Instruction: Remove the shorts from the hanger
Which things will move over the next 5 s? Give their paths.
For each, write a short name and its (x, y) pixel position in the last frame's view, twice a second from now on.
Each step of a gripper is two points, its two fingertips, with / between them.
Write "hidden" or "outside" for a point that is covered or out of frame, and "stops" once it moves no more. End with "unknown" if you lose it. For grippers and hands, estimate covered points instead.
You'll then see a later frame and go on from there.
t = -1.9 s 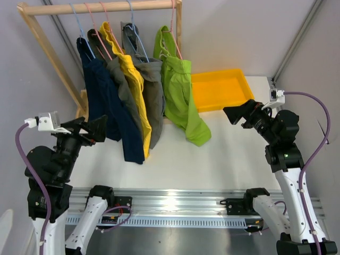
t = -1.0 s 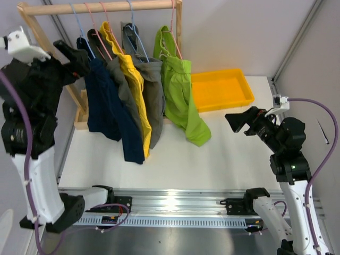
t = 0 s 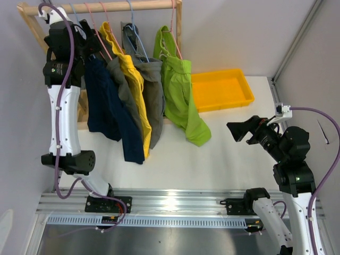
navy blue shorts: (110, 104) (109, 104) (100, 104) (88, 93) (81, 97) (91, 103) (95, 104) (95, 108) (98, 116) (106, 119) (116, 121)
blue wire hanger: (84, 40) (83, 40) (77, 39) (54, 37) (50, 36) (57, 40) (60, 41) (62, 48) (67, 65) (74, 83) (81, 110)
robot's left gripper: (71, 52)/(93, 41) (77, 50)/(89, 44) (80, 46)/(80, 46) (66, 40)/(66, 40) (54, 34)/(54, 34) (65, 44)/(65, 44) (69, 47)/(69, 47) (70, 49)/(70, 49) (66, 53)/(66, 53) (75, 69)/(75, 69) (86, 105)/(86, 105)
robot's right gripper: (228, 123)/(244, 122) (228, 122)/(244, 122) (228, 123)/(244, 122) (230, 110)/(246, 108) (180, 97)/(192, 82) (93, 140)/(111, 120) (78, 124)/(98, 107) (91, 131)/(91, 130) (106, 163)/(107, 163) (106, 139)/(106, 139) (112, 105)/(112, 105)

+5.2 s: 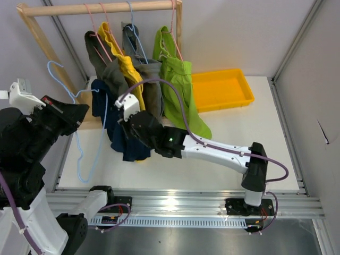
navy blue shorts: (120, 122) (141, 130) (167, 126) (247, 116) (235, 74) (232, 50) (222, 80) (220, 88) stops
blue wire hanger: (84, 120) (111, 135) (110, 150) (67, 141) (68, 104) (69, 94) (70, 90) (70, 72) (69, 50) stops
robot's left gripper: (87, 104)/(87, 104) (118, 122)/(118, 122) (119, 147)/(119, 147) (69, 131)/(69, 131) (67, 88)/(67, 88) (68, 85)/(68, 85) (71, 83)/(71, 83) (69, 51)/(69, 51) (71, 37)/(71, 37) (66, 35)/(66, 35) (68, 43)/(68, 43)
robot's right gripper: (122, 120)/(122, 119) (148, 117)/(148, 117) (175, 112)/(175, 111) (258, 50)/(258, 50) (253, 0)/(254, 0) (246, 7)/(247, 7) (206, 73)/(214, 75) (206, 86)/(221, 91) (195, 113)/(209, 114) (181, 127)/(196, 125) (175, 133)/(191, 129)

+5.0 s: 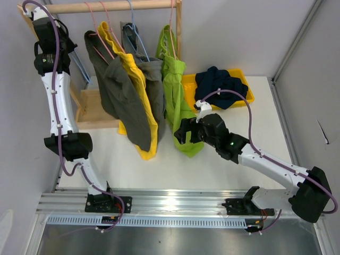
dark olive shorts: (120, 93) (120, 93) (120, 93) (120, 93) (120, 93) (120, 93) (119, 93) (114, 92) (101, 81) (103, 85) (105, 92)
blue wire hanger: (69, 48) (62, 49) (68, 50) (61, 49) stops
pink wire hanger: (101, 40) (101, 40) (101, 40) (101, 40) (101, 40) (101, 40) (101, 40) (100, 40) (87, 36) (87, 39) (87, 45)
robot's left gripper: (68, 42)/(68, 42) (56, 56)/(76, 46) (64, 53)/(84, 44) (105, 47)/(120, 39) (104, 48)/(116, 41) (103, 46)/(112, 42) (108, 47)/(112, 44) (109, 48)/(109, 48) (95, 38)/(95, 38) (96, 44)/(96, 44) (96, 51)/(96, 51)
robot's right gripper: (175, 133)/(192, 129) (177, 133)/(194, 128) (186, 131)/(203, 126) (191, 134)/(208, 129) (194, 135)/(211, 130) (194, 135)/(211, 129) (196, 134)/(213, 129) (196, 134)/(213, 129) (164, 116)/(181, 105) (109, 123)/(127, 109) (107, 113)/(107, 113)

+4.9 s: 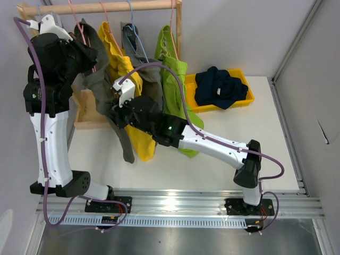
dark olive shorts: (103, 89) (119, 114) (120, 121) (142, 134) (224, 138) (219, 55) (210, 84) (215, 87) stops
pink wire hanger: (86, 43) (94, 71) (93, 85) (76, 94) (90, 102) (92, 102) (92, 94) (86, 56) (88, 44) (86, 44) (88, 46)
robot's left gripper: (96, 51)/(96, 51) (95, 66)/(95, 66) (97, 79)/(97, 79) (78, 90)/(78, 90) (93, 100)/(93, 100) (95, 100)/(95, 100) (96, 96)/(96, 96) (90, 56)/(90, 56) (91, 42)/(91, 42) (88, 45)/(89, 44) (87, 56)/(94, 54)
robot's right gripper: (106, 113)/(107, 112) (126, 165)/(126, 165) (118, 131)/(119, 131) (149, 138)/(149, 137) (221, 72)/(221, 72) (248, 10)/(249, 10) (206, 53)/(223, 55) (193, 114)/(209, 116) (185, 133)/(200, 133) (176, 143)/(191, 140) (181, 143)/(197, 139)

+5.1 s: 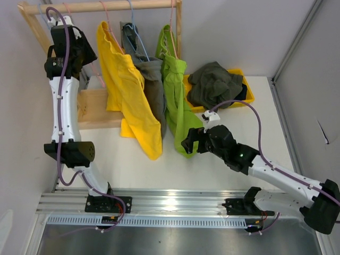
yellow shorts: (129, 94) (129, 94) (129, 94) (129, 93) (128, 92) (122, 91) (118, 92) (119, 95) (127, 120) (129, 125) (151, 132)
pink wire hanger: (114, 38) (114, 38) (114, 38) (114, 38) (116, 37) (110, 37) (106, 38) (106, 41) (106, 60) (100, 73) (91, 85)
robot's left gripper: (87, 57)/(94, 54) (81, 56)/(92, 51) (107, 45)/(116, 41) (114, 46)/(123, 43) (120, 44)/(120, 44) (111, 42)/(111, 42) (109, 44)/(109, 44) (109, 46)/(109, 46) (106, 51)/(106, 51) (102, 71)/(102, 71) (89, 75)/(89, 75)
robot's right gripper: (182, 143)/(199, 139) (188, 145)/(206, 141) (190, 146)/(208, 142) (193, 144)/(211, 140) (193, 144)/(211, 140) (158, 129)/(177, 118) (106, 116)/(127, 104) (118, 118)/(118, 118) (127, 157)/(127, 157) (127, 114)/(127, 114) (156, 146)/(156, 146)

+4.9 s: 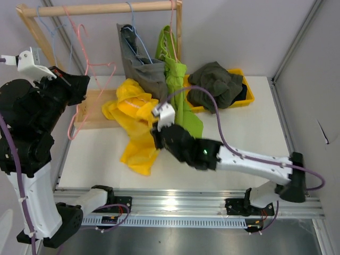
yellow shorts: (134, 125) (209, 152) (231, 97) (224, 79) (218, 87) stops
pink wire hanger: (90, 84) (95, 87) (97, 84) (102, 59) (104, 40) (103, 43) (109, 44) (110, 44) (108, 45) stops
robot's left gripper: (88, 76)/(88, 76) (97, 80)/(97, 80) (96, 79)/(96, 79) (101, 53)/(101, 53) (104, 33)/(104, 33) (96, 32)/(98, 31) (91, 43)/(110, 33) (115, 39)/(133, 33) (135, 48)/(151, 41) (148, 42)/(148, 42) (143, 42)/(143, 42)
robot's right gripper: (152, 130)/(152, 130) (212, 105)/(212, 105) (255, 16)/(255, 16) (235, 24)/(235, 24) (203, 92)/(216, 94) (195, 102)/(210, 102) (205, 105)/(222, 109) (208, 105)/(226, 109) (214, 107)/(233, 111) (214, 111)/(232, 115) (184, 108)/(203, 103)

